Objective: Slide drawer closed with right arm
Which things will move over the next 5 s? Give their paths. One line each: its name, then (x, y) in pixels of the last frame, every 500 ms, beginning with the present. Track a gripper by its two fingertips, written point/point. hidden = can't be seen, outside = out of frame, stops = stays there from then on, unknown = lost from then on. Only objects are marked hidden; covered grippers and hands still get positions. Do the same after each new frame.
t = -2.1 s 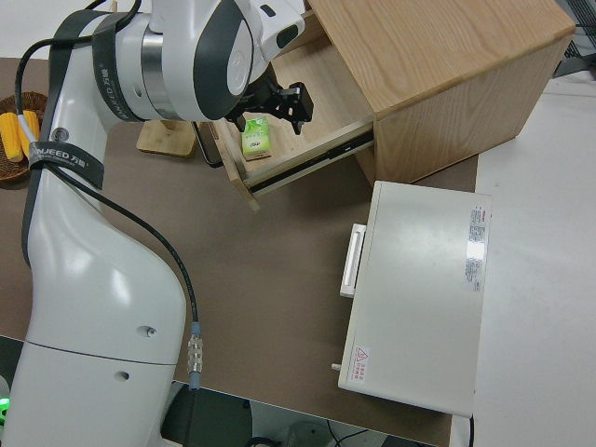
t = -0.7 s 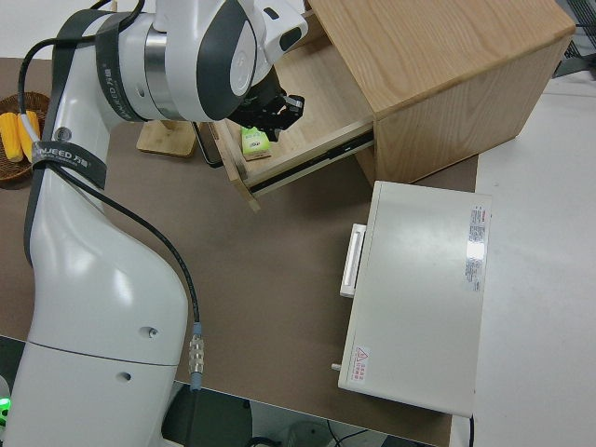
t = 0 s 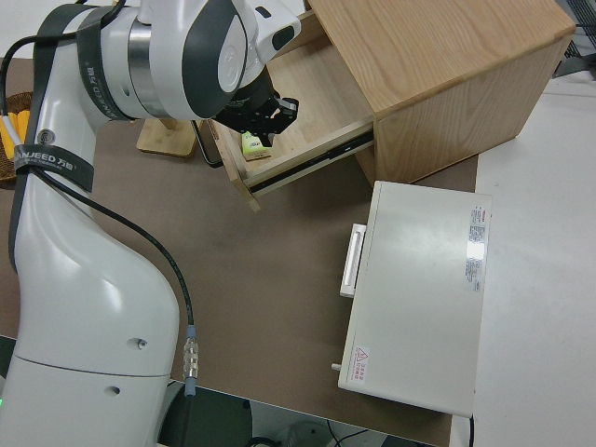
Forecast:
wooden drawer with black handle: (282, 107) (282, 107) (282, 107) (282, 107) (282, 107) (282, 107) (282, 107) (288, 105) (305, 97) (322, 89) (338, 82)
small green box: (255, 138) (255, 138) (255, 138) (255, 138) (255, 138) (255, 138) (255, 138) (261, 135) (278, 127) (296, 118) (312, 110)
black robot gripper: (265, 146)/(270, 146) (215, 147)/(219, 145) (165, 148)/(169, 144) (134, 151)/(138, 147) (141, 160)/(146, 156) (148, 169)/(154, 165) (162, 167)/(167, 163) (182, 160)/(188, 156) (211, 153)/(216, 149) (240, 146)/(245, 143) (264, 142)/(269, 138)

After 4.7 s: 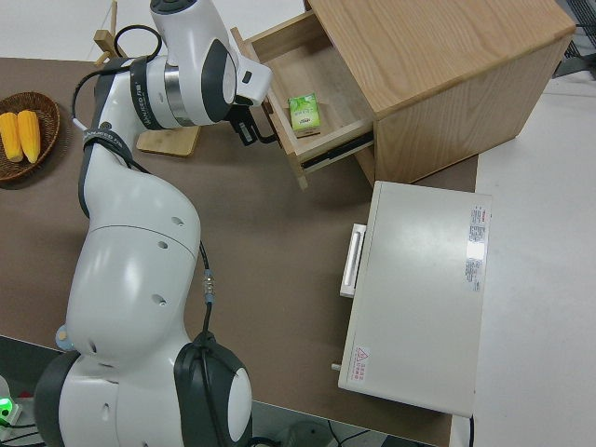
wooden drawer with black handle: (330, 86) (346, 79) (362, 72) (378, 65) (399, 55) stops
small green box: (304, 115) (320, 107) (337, 99) (352, 92) hidden hidden hidden hidden hidden hidden hidden
black robot gripper: (253, 143)/(259, 140) (273, 140)/(278, 136) (292, 136)/(298, 133) (312, 133)/(317, 129) (333, 131)/(339, 127) (337, 130)/(342, 126) (337, 129)/(343, 125) (307, 127)/(312, 124) (266, 125)/(270, 122) (224, 123)/(228, 121) (223, 127)/(230, 127)

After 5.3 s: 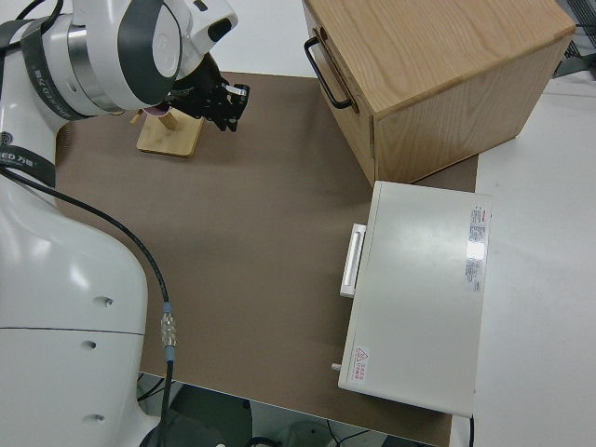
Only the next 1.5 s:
black robot gripper: (223, 130)/(234, 131) (216, 129)/(241, 130) (208, 128)/(248, 129) (202, 128)/(253, 129)

